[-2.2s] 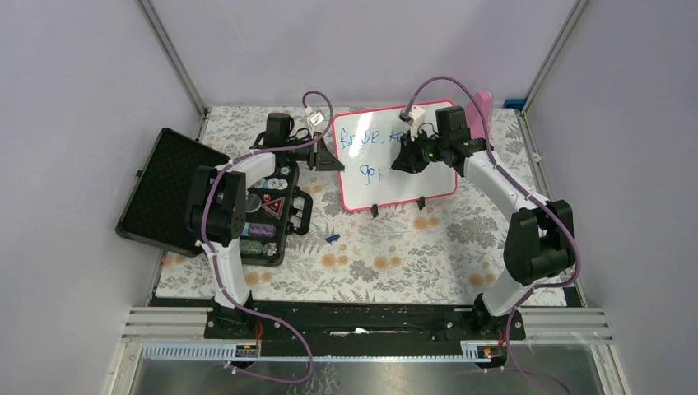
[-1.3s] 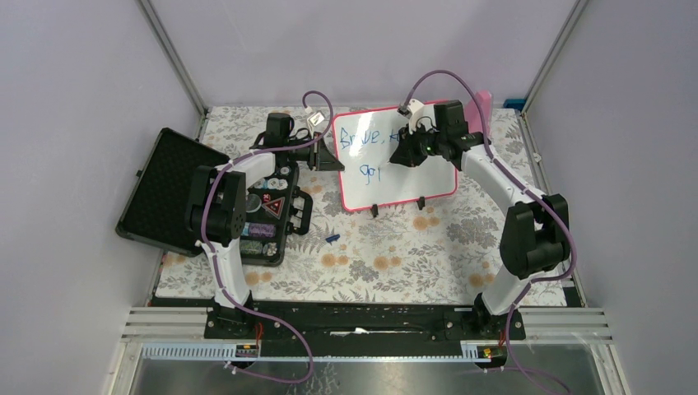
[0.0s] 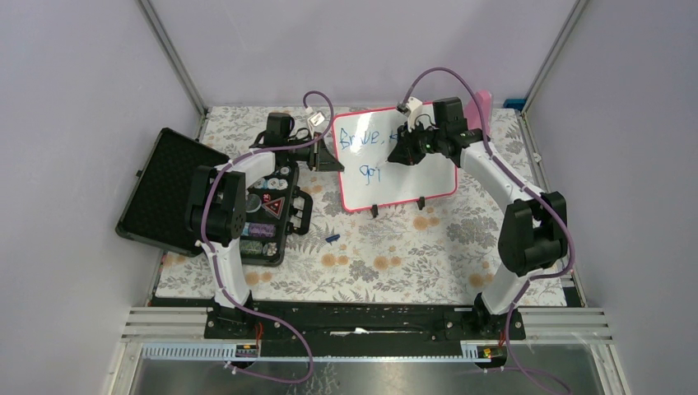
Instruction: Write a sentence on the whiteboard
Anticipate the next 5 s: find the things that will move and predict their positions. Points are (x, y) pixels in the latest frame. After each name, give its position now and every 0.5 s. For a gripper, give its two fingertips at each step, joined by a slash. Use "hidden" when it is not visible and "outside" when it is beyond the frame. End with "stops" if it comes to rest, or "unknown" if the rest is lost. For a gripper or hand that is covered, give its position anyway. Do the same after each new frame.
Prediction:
robot's right gripper: (389, 158)/(390, 157) (395, 159)/(397, 157) (397, 160)/(398, 159) (396, 162)/(397, 161) (395, 163)/(397, 162) (396, 172)/(397, 171) (395, 167)/(396, 166) (395, 161)/(397, 160) (401, 159)/(402, 158) (401, 165)/(402, 163) (401, 169)/(402, 168)

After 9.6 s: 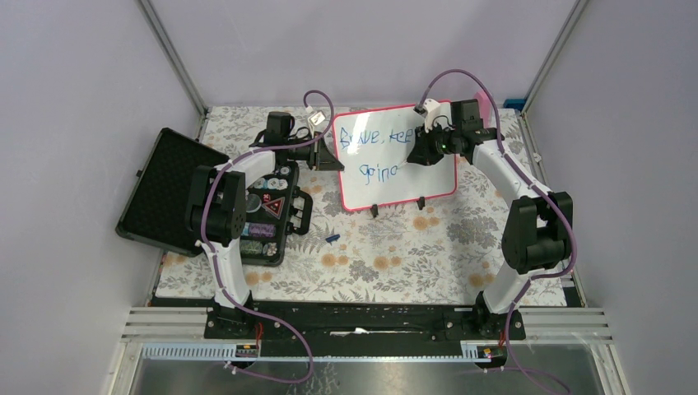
white marker pen: (409, 159) (409, 168) (408, 175) (402, 175) (412, 173) (423, 172) (433, 170) (427, 171) (420, 171) stops
robot's right gripper: (409, 159)/(411, 158) (409, 168)/(411, 167) (408, 175)/(409, 174) (401, 174)/(402, 173) (402, 172)/(404, 171) (429, 168)/(430, 167) (433, 170)/(435, 169) (425, 173)/(427, 172) (417, 171)/(418, 170) stops

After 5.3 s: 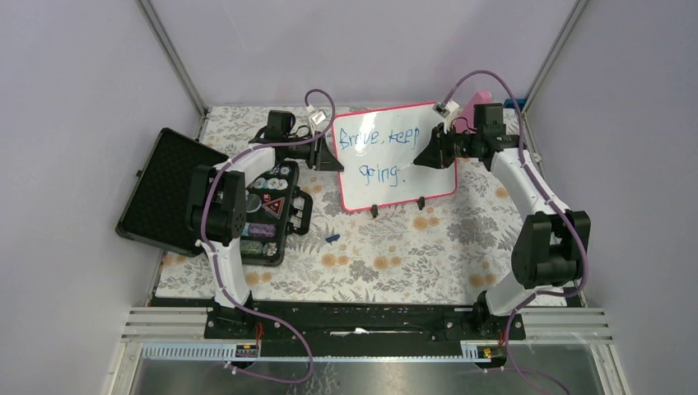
white marker pen: (414, 163) (415, 164) (420, 178) (426, 179) (428, 178) (428, 178) (427, 178) (426, 179) (424, 181) (417, 185) (399, 195)
robot's left gripper: (342, 166)/(344, 168) (320, 162)/(326, 166) (318, 219)/(323, 231) (325, 237)/(330, 247) (333, 242)/(336, 246) (330, 240)/(333, 251) (333, 226)/(332, 240) (333, 229)/(332, 241) (334, 233)/(334, 235) (345, 227)/(345, 229) (361, 214)/(361, 216)
robot's right gripper: (414, 161)/(415, 160) (416, 161)/(417, 160) (420, 182)/(421, 182) (428, 176)/(430, 176) (428, 176)/(430, 176) (428, 177)/(429, 176) (428, 177)/(429, 176) (427, 177)/(429, 177) (427, 177)/(428, 177) (416, 184)/(418, 183) (397, 195)/(397, 195)

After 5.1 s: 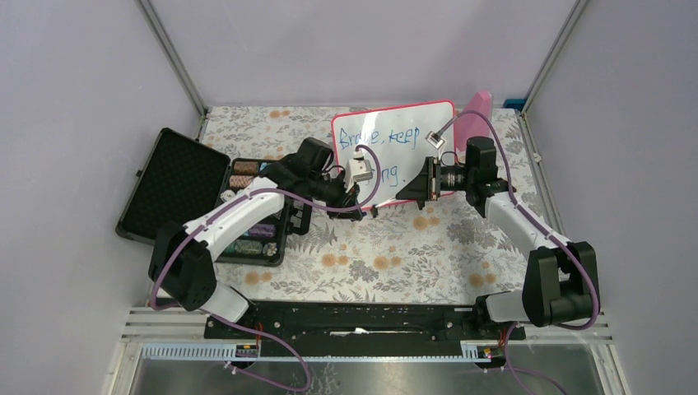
white marker pen: (397, 196) (395, 202) (393, 206) (391, 209) (390, 210) (390, 210) (389, 209) (389, 208) (387, 212) stops
robot's left gripper: (362, 215)/(362, 217) (358, 218)/(359, 220) (361, 219)/(361, 221) (363, 221)/(363, 223) (364, 224)/(364, 226) (367, 223)/(367, 225) (370, 222)/(371, 224) (358, 229)/(359, 231) stops
robot's right gripper: (396, 196)/(396, 195) (395, 200)/(395, 200) (392, 206)/(392, 206) (391, 207)/(391, 207) (391, 207)/(391, 207) (389, 208)/(390, 208) (389, 207)/(389, 207) (389, 206)/(389, 206) (386, 210)/(386, 209) stops

